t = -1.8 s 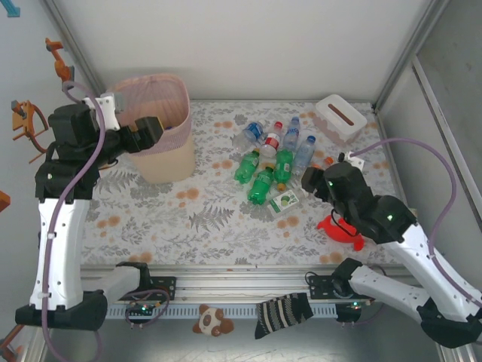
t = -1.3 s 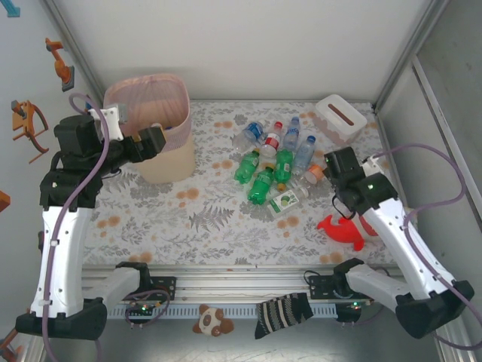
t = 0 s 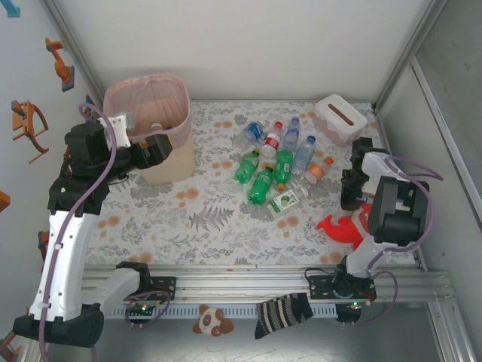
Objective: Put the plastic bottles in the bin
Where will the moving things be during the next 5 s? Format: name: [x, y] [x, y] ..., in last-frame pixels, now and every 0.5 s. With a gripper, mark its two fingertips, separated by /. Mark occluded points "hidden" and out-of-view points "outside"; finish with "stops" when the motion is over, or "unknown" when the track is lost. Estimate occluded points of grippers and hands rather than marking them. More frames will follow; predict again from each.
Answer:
clear bottle with blue cap and blue-white label: [363, 198] [364, 197] [364, 187] hidden [321, 132] [299, 139] [285, 148] [271, 158] [268, 160] [261, 158] [225, 136]
robot's left gripper: [148, 143]/[170, 140] [149, 143]/[171, 140] [151, 144]/[174, 141] [152, 143]/[174, 140] [165, 133]/[183, 137] [216, 135]/[224, 154] [258, 144]/[260, 173] [276, 155]/[275, 184] [278, 161]/[276, 180] [275, 161]/[274, 179] [239, 131]/[245, 145]
robot's right gripper: [347, 185]/[345, 205] [346, 188]/[345, 203] [350, 183]/[349, 197] [334, 150]/[341, 164] [303, 144]/[316, 144] [286, 169]/[293, 156] [273, 186]/[276, 167] [263, 192]/[264, 172] [262, 193]/[263, 172] [264, 198]/[267, 169] [277, 203]/[284, 169]

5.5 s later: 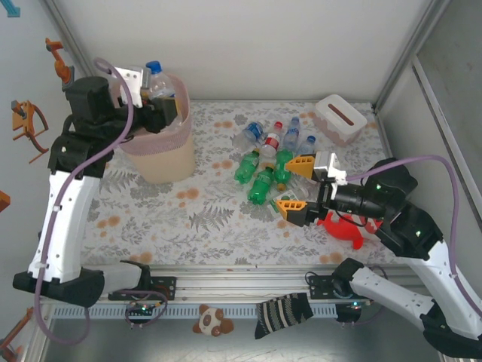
clear bottle with blue cap and blue-white label: [163, 96] [143, 104] [132, 109] hidden hidden hidden [148, 130] hidden hidden [148, 130] [148, 130]
robot's left gripper: [163, 97]/[176, 101] [134, 101]/[147, 99] [130, 122]/[143, 119] [135, 143]/[150, 141] [136, 141]/[157, 138] [130, 125]/[154, 121] [129, 117]/[153, 112] [144, 130]/[164, 128] [154, 139]/[173, 138] stops
robot's right gripper: [276, 201]/[285, 168] [277, 200]/[286, 168] [277, 200]/[286, 168] [277, 200]/[286, 169] [280, 201]/[289, 169] [281, 199]/[292, 168] [275, 175]/[294, 159] [291, 168]/[316, 177] [289, 184]/[309, 199] [277, 190]/[294, 207] [271, 195]/[287, 212]

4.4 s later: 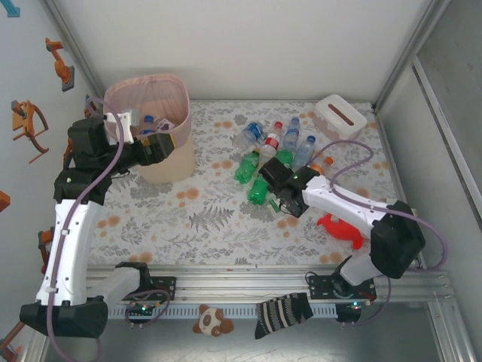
clear bottle with white cap and green-white label: [287, 201] hidden hidden hidden hidden [298, 167] [279, 158] [275, 157] [274, 157] [274, 157] [271, 152]
robot's left gripper: [155, 140]/[174, 140] [156, 140]/[175, 139] [157, 140]/[175, 139] [158, 139]/[176, 138] [164, 139]/[181, 138] [189, 136]/[205, 137] [229, 147]/[246, 153] [260, 153]/[279, 161] [269, 156]/[283, 161] [272, 158]/[282, 162] [268, 153]/[277, 157]
robot's right gripper: [279, 189]/[296, 206] [271, 194]/[288, 211] [272, 200]/[287, 215] [277, 207]/[291, 220] [284, 205]/[296, 218] [283, 181]/[300, 187] [268, 175]/[284, 169] [263, 176]/[278, 167] [263, 176]/[278, 167] [263, 176]/[279, 167] [266, 174]/[284, 162]

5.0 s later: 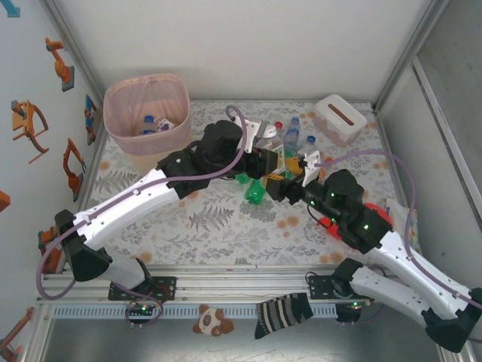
clear bottle with white cap and green-white label: [271, 152] [211, 118] [166, 96] [157, 97] [167, 109] [172, 116] [172, 120] stops
robot's left gripper: [268, 153]/[278, 157] [220, 124]/[230, 126] [150, 90]/[161, 88] [154, 97]/[163, 94] [168, 120]/[175, 116] [172, 136]/[181, 131] [169, 135]/[185, 129] [154, 122]/[174, 117] [148, 114]/[168, 111] [139, 113]/[160, 110] [145, 123]/[166, 120]
robot's right gripper: [266, 174]/[284, 162] [272, 178]/[290, 166] [274, 176]/[293, 164] [274, 176]/[294, 164] [275, 177]/[295, 164] [276, 177]/[295, 165] [277, 176]/[297, 164] [278, 174]/[299, 163] [286, 162]/[308, 156] [303, 158]/[322, 162] [307, 169]/[327, 178]

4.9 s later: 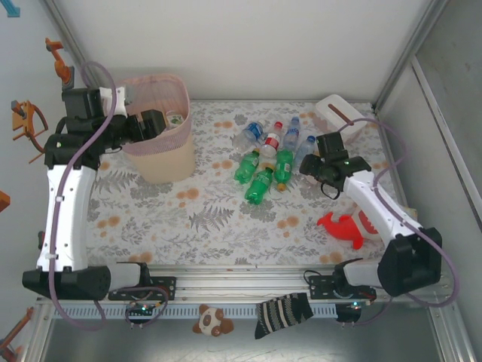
bottle with orange cap and orange label: [316, 173] hidden hidden hidden hidden hidden [294, 141] [277, 151] [269, 156] stops
robot's left gripper: [142, 123]/[164, 120] [155, 120]/[174, 117] [159, 119]/[178, 117] [163, 121]/[182, 118] [171, 123]/[189, 121] [193, 119]/[208, 123] [234, 127]/[243, 142] [258, 138]/[262, 162] [271, 154]/[268, 180] [276, 158]/[273, 177] [276, 159]/[273, 176]
robot's right gripper: [307, 167]/[327, 175] [301, 172]/[322, 184] [302, 178]/[319, 188] [306, 182]/[320, 190] [312, 174]/[327, 183] [304, 157]/[318, 159] [281, 161]/[290, 152] [263, 176]/[269, 158] [258, 184]/[262, 162] [256, 187]/[260, 164] [256, 189]/[262, 161]

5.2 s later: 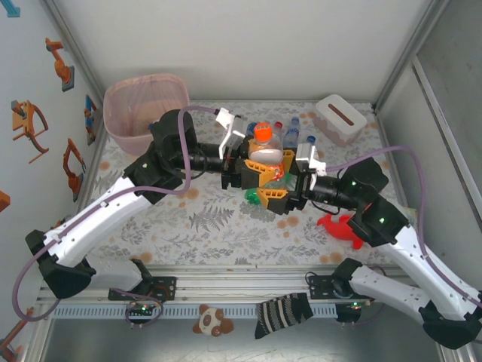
bottle with orange cap and orange label: [266, 158] [224, 117] [158, 92] [141, 104] [140, 117] [138, 126] [135, 131] [134, 131] [134, 131] hidden hidden
robot's left gripper: [275, 159]/[273, 175] [228, 115]/[236, 125] [158, 99]/[170, 100] [139, 105]/[153, 104] [142, 130]/[156, 129] [143, 142]/[161, 140] [135, 133]/[160, 130] [132, 127]/[157, 123] [132, 114]/[156, 110] [152, 122]/[172, 118] [166, 127]/[184, 124]
robot's right gripper: [258, 190]/[266, 161] [268, 187]/[280, 160] [267, 185]/[281, 160] [267, 184]/[281, 159] [268, 183]/[282, 158] [268, 182]/[282, 158] [271, 173]/[289, 153] [275, 162]/[297, 148] [295, 151]/[317, 153] [297, 155]/[316, 160] [296, 149]/[314, 155]

